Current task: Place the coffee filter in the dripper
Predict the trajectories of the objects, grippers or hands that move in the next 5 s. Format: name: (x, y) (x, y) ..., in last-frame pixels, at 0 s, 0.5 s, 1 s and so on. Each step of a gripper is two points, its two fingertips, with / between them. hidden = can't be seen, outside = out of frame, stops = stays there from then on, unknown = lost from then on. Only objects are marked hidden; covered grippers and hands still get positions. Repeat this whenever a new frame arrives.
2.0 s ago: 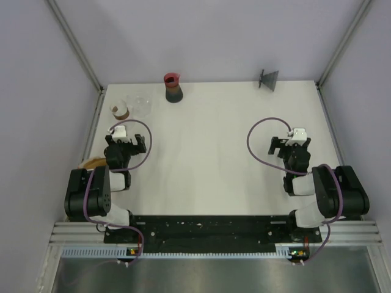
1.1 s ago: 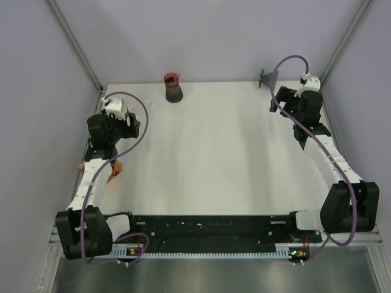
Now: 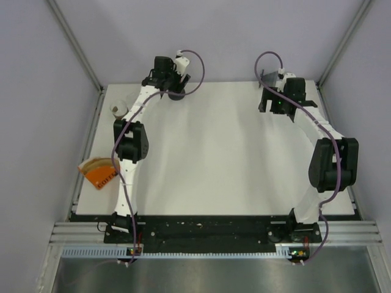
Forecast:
dark carafe with red rim: (175, 87) (175, 87) (175, 85) (192, 122) (205, 141) (205, 143) (205, 143) (205, 143) (205, 143) (204, 142) (203, 139)
smoky grey cone dripper: (269, 80) (269, 80) (269, 80) (269, 80) (269, 80) (269, 80) (262, 87) (240, 103) (218, 118) (205, 125) (203, 122)
robot's left gripper: (170, 78)/(182, 87) (171, 72)/(183, 82) (181, 84)/(181, 84) (202, 123)/(202, 123) (210, 137)/(212, 144) (208, 122)/(214, 133) (156, 111)/(167, 118) (135, 122)/(148, 126) (126, 129)/(140, 132) (124, 133)/(138, 137) (124, 134)/(138, 137)
robot's right gripper: (259, 107)/(278, 108) (257, 105)/(275, 106) (256, 98)/(274, 98) (264, 86)/(282, 87) (275, 77)/(286, 81) (271, 79)/(273, 81) (272, 81)/(273, 81) (238, 88)/(239, 88) (214, 128)/(214, 128) (208, 132)/(208, 131) (205, 133)/(204, 132)

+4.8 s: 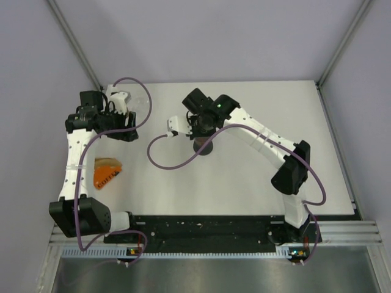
orange coffee filter pack: (103, 172) (103, 172) (103, 172) (103, 172) (103, 172) (103, 172) (103, 172) (117, 169) (132, 157) (140, 153) (142, 157)
brown paper coffee filter: (103, 167) (103, 167) (103, 167) (103, 167) (103, 167) (103, 167) (103, 167) (118, 166) (132, 156) (140, 152) (143, 155)
robot's left gripper: (124, 133)/(137, 137) (124, 135)/(138, 138) (124, 135)/(138, 138) (124, 135)/(138, 138) (109, 140)/(126, 141) (67, 171)/(83, 166) (78, 172)/(85, 169) (95, 165)/(95, 165) (121, 144)/(121, 144) (124, 147)/(124, 147) (126, 153)/(126, 153)
robot's right gripper: (205, 133)/(205, 133) (203, 131)/(203, 130) (201, 129)/(201, 128) (200, 129)/(200, 128) (197, 141)/(194, 118) (184, 132)/(185, 106) (185, 138)/(185, 112) (172, 146)/(172, 120) (154, 158)/(156, 146) (157, 175)/(157, 170) (157, 181)/(157, 177)

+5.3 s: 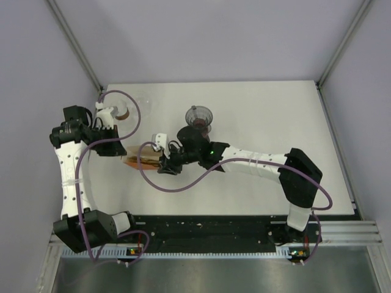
orange coffee filter pack: (144, 159) (145, 160) (145, 160) (146, 161) (146, 163) (146, 162) (145, 161) (145, 162) (145, 163) (138, 160) (133, 157)
brown paper coffee filter: (145, 157) (146, 158) (146, 157) (146, 158) (148, 161) (147, 160) (147, 159) (148, 161) (152, 160) (176, 129) (197, 101)
robot's left gripper: (126, 153)/(126, 153) (127, 153)/(127, 153) (128, 153)/(128, 153) (126, 154)/(126, 154) (127, 154)/(127, 154) (127, 154)/(127, 154) (128, 154)/(128, 154) (126, 155)/(126, 155) (125, 155)/(125, 155) (118, 150)/(118, 150) (111, 148)/(121, 148)
robot's right gripper: (158, 172)/(158, 166) (158, 169)/(159, 163) (156, 167)/(157, 164) (157, 166)/(157, 165) (153, 164)/(153, 162) (154, 167)/(155, 164) (155, 167)/(156, 164) (156, 168)/(157, 167) (157, 166)/(157, 166) (176, 129)/(176, 129) (208, 103)/(208, 103)

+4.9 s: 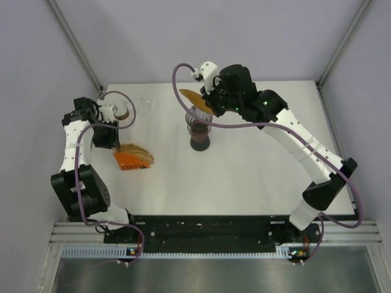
brown paper coffee filter: (197, 102) (194, 91) (191, 83) (188, 85) (185, 87) (186, 88) (190, 91) (194, 98) (200, 109) (200, 113) (200, 113)
robot's left gripper: (112, 148)/(120, 148) (107, 117)/(123, 117) (165, 82)/(186, 89) (173, 80)/(179, 81) (175, 81)/(175, 81) (177, 82)/(177, 82) (176, 85)/(176, 85) (187, 95)/(187, 95) (194, 104)/(194, 104) (192, 113)/(192, 113) (185, 110)/(197, 114)
robot's right gripper: (206, 104)/(206, 104) (208, 101)/(208, 101) (194, 88)/(194, 88) (187, 87)/(187, 87) (185, 91)/(191, 89) (193, 81)/(193, 81) (196, 85)/(199, 84) (200, 95)/(202, 94) (208, 102)/(215, 99) (206, 107)/(211, 105) (206, 107)/(213, 105)

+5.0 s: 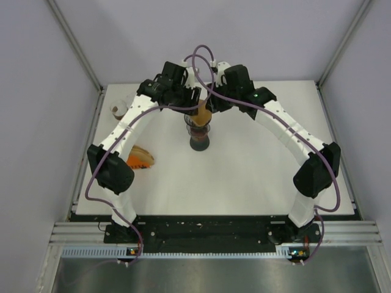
dark carafe with red rim: (200, 136) (200, 136) (200, 136) (200, 136) (200, 136) (200, 136) (200, 136) (200, 136) (201, 136) (209, 133) (226, 132)
smoky grey cone dripper: (198, 119) (198, 119) (198, 119) (198, 119) (198, 119) (198, 119) (198, 119) (198, 119) (199, 119) (208, 117) (228, 115)
brown paper coffee filter: (200, 113) (199, 113) (198, 114) (198, 115) (198, 114) (198, 114) (198, 114) (198, 114) (199, 113) (209, 111) (230, 108)
robot's left gripper: (185, 110)/(198, 113) (168, 99)/(182, 100) (172, 115)/(185, 112) (177, 117)/(185, 114) (181, 116)/(186, 114) (181, 115)/(187, 114) (173, 107)/(183, 105) (120, 107)/(133, 101) (108, 115)/(122, 109) (106, 116)/(120, 110) (103, 116)/(117, 110)
robot's right gripper: (206, 107)/(213, 104) (202, 103)/(203, 103) (195, 119)/(195, 119) (196, 123)/(196, 123) (195, 116)/(196, 116) (197, 109)/(197, 109) (198, 115)/(198, 114) (178, 155)/(178, 154) (183, 149)/(183, 149) (195, 136)/(195, 135) (223, 131)/(224, 131)

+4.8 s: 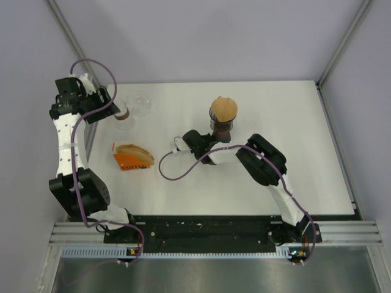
dark carafe with red rim: (221, 132) (231, 131) (242, 131) stops
smoky grey cone dripper: (222, 115) (234, 114) (245, 114) stops
brown paper coffee filter: (224, 109) (236, 108) (248, 108) (250, 107) (250, 108) (250, 108) (250, 109) hidden hidden hidden hidden
glass carafe with brown collar: (122, 115) (122, 115) (122, 115) (121, 117) (128, 121) (161, 133) (188, 144) stops
robot's left gripper: (105, 117)/(119, 111) (98, 111)/(113, 106) (101, 106)/(114, 102) (112, 110)/(112, 110) (114, 105)/(114, 105) (169, 120)/(169, 120) (183, 133)/(183, 133) (176, 127)/(189, 136) (120, 89)/(137, 86) (123, 105)/(133, 102) (128, 105)/(132, 103)
robot's right gripper: (209, 135)/(209, 134) (230, 130)/(230, 130) (218, 137)/(224, 121) (215, 137)/(222, 120) (207, 126)/(219, 108) (221, 99)/(243, 85) (225, 102)/(248, 89) (223, 103)/(245, 89) (223, 106)/(244, 92) stops

